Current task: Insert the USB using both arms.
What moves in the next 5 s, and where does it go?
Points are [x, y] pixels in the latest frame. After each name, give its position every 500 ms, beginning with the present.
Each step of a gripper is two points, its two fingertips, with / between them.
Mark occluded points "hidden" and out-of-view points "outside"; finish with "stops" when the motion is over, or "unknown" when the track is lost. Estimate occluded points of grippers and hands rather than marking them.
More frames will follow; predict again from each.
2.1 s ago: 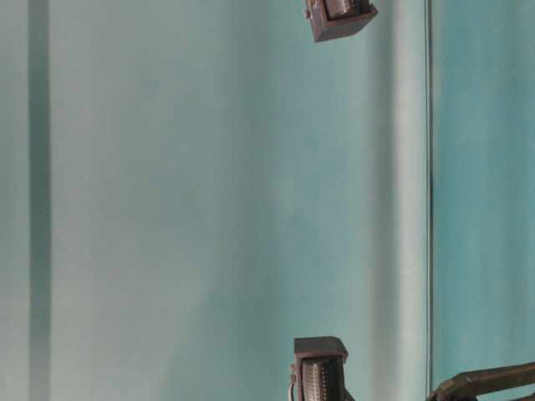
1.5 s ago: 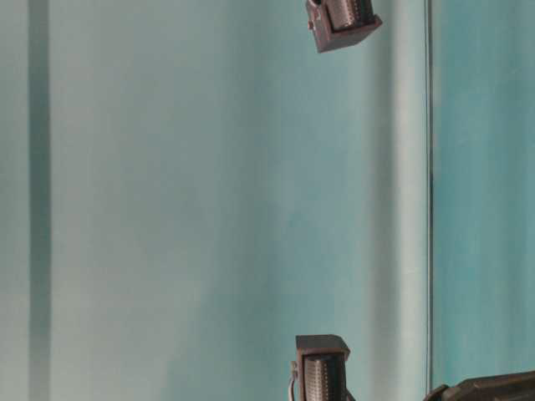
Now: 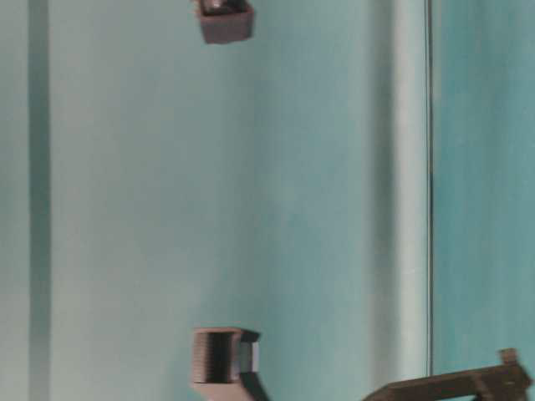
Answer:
black cable with USB plug: hidden [408, 7] [357, 27] [316, 20] [311, 48] [306, 75] [297, 107] [299, 143] [302, 159] [302, 162] [304, 166]
black cable with USB socket: [511, 368] [394, 386] [317, 397] [329, 358] [313, 307] [297, 255] [297, 224] [298, 216] [306, 211] [306, 212] [307, 215]
left gripper: [517, 372]/[527, 379] [399, 392]/[407, 398] outside [316, 355]/[346, 358] [298, 302]/[330, 304] [280, 248]/[315, 250] [281, 217]/[316, 218] [280, 210]/[317, 210] [288, 206]/[324, 206] [288, 206]/[324, 208] [288, 210]/[326, 211]
right gripper: outside outside [359, 23]/[369, 13] [311, 22]/[329, 13] [303, 51]/[324, 43] [296, 81]/[319, 73] [285, 112]/[309, 106] [289, 147]/[313, 140] [291, 163]/[316, 156] [292, 168]/[317, 161] [293, 171]/[319, 165]

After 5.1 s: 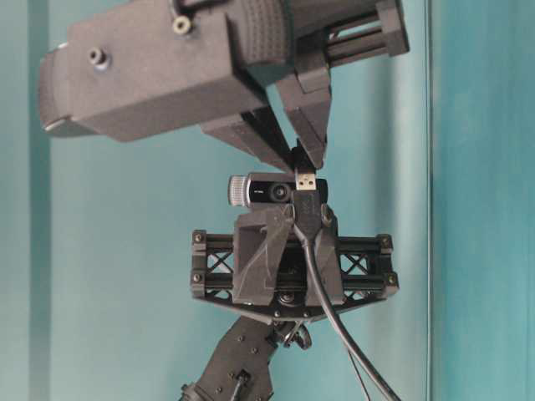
black cable with USB plug: [304, 167] [307, 166] [310, 164] [311, 164] [311, 164] [315, 157] [363, 151] [426, 150] hidden hidden hidden
black cable with USB socket: [308, 216] [311, 214] [314, 211] [317, 204] [318, 200] [321, 195] [371, 194] [436, 198] hidden hidden hidden
left gripper: [288, 211]/[326, 211] [292, 206]/[329, 207] [296, 202]/[333, 202] [299, 196]/[336, 197] [300, 193]/[337, 193] [303, 185]/[339, 186] [360, 184]/[387, 186] [436, 189]/[450, 192] outside outside outside
right gripper: [293, 172]/[319, 166] [296, 173]/[322, 167] [299, 174]/[325, 168] [299, 178]/[326, 170] [300, 179]/[327, 171] [280, 174]/[332, 165] [254, 125]/[299, 116] [238, 58]/[249, 51] [242, 33]/[252, 26] [258, 25]/[268, 17] [254, 16]/[264, 8]

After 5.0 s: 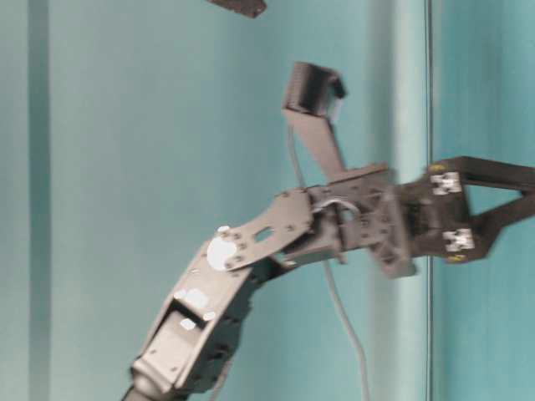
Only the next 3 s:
left gripper: outside [427, 253]/[425, 247] [279, 337]/[282, 335] outside outside outside outside
right gripper: [254, 16]/[264, 7] [315, 16]/[326, 7] outside outside outside outside outside

